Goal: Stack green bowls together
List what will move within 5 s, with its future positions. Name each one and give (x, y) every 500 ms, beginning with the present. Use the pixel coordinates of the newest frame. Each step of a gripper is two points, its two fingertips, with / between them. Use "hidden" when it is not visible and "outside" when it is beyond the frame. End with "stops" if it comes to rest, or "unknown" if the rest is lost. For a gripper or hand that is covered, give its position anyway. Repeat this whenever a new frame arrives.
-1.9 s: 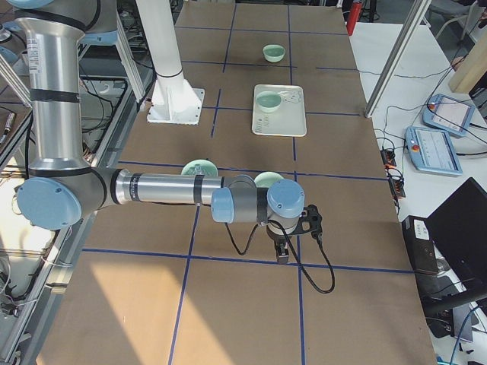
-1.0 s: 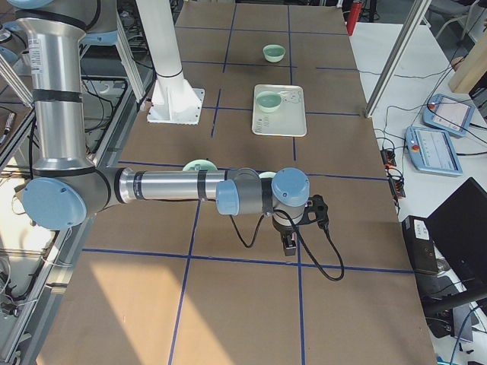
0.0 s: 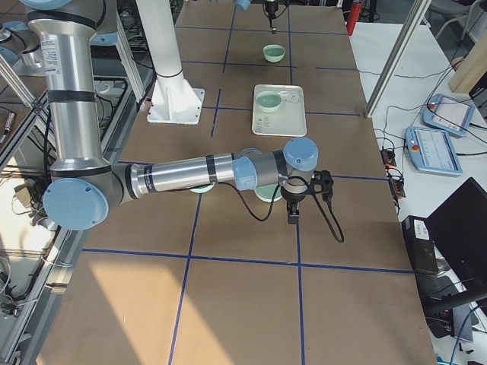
pale green bowl: (274, 53) (274, 53) (274, 53) (274, 53) (271, 52) (274, 53) (281, 54) (282, 60) (277, 71) (273, 82) (271, 89)
pale green bowl: (269, 187) (269, 187) (269, 187) (269, 187) (269, 187) (269, 187) (269, 187) (270, 185) (272, 179) (274, 174) (277, 159)
robot's left gripper: (271, 27)/(272, 33) (271, 40)/(274, 46) (271, 44)/(273, 50) (270, 47)/(272, 51) (270, 49)/(270, 49) (265, 45)/(265, 45) (276, 47)/(276, 47) (276, 53)/(277, 53) (271, 66)/(272, 66) (265, 79)/(266, 79) (265, 85)/(265, 85)
robot's right gripper: (289, 196)/(291, 221) (292, 187)/(293, 210) (291, 187)/(292, 209) (288, 190)/(289, 211) (284, 187)/(285, 207) (277, 185)/(279, 205) (273, 185)/(276, 204) (270, 194)/(273, 211) (270, 199)/(270, 204) (274, 189)/(274, 190) (281, 178)/(281, 179)

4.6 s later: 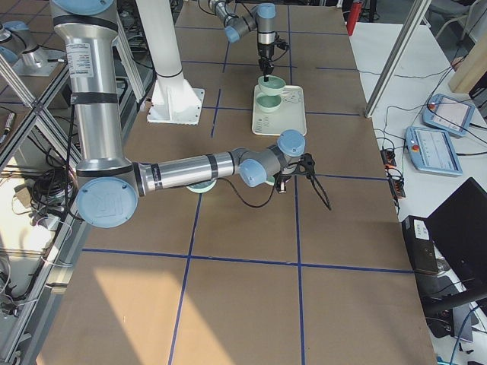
pale green bowl: (272, 85) (271, 90) (269, 95) (269, 99) (269, 99) (269, 99) (269, 99) (269, 99) hidden hidden hidden
pale green bowl: (274, 173) (278, 154) (283, 136) (284, 119) (277, 108) (269, 96) (268, 95) (269, 96) hidden hidden hidden
robot's left gripper: (265, 81)/(265, 81) (264, 85)/(265, 86) (260, 83)/(265, 88) (270, 66)/(275, 72) (285, 34)/(289, 41) (288, 19)/(290, 27) (288, 18)/(290, 26) (288, 18)/(290, 26) (288, 14)/(289, 22) outside/(288, 4) outside
robot's right gripper: (277, 185)/(277, 186) (282, 176)/(282, 177) (287, 160)/(287, 161) (290, 119)/(290, 120) (278, 101)/(278, 102) (274, 99)/(274, 100) (271, 99)/(271, 101) (270, 93)/(270, 105) (280, 98)/(282, 113) (290, 129)/(297, 145) (295, 185)/(304, 207)

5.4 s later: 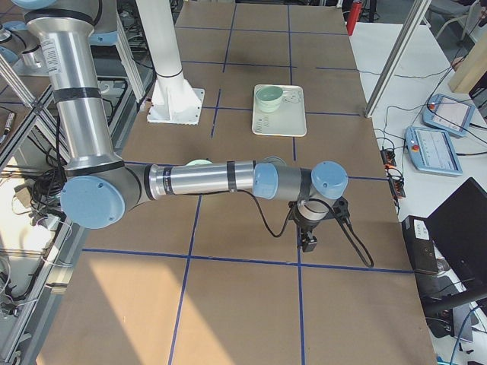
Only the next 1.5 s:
robot's right gripper: (288, 227)/(296, 253) (272, 241)/(278, 269) (269, 244)/(273, 273) (270, 245)/(275, 273)

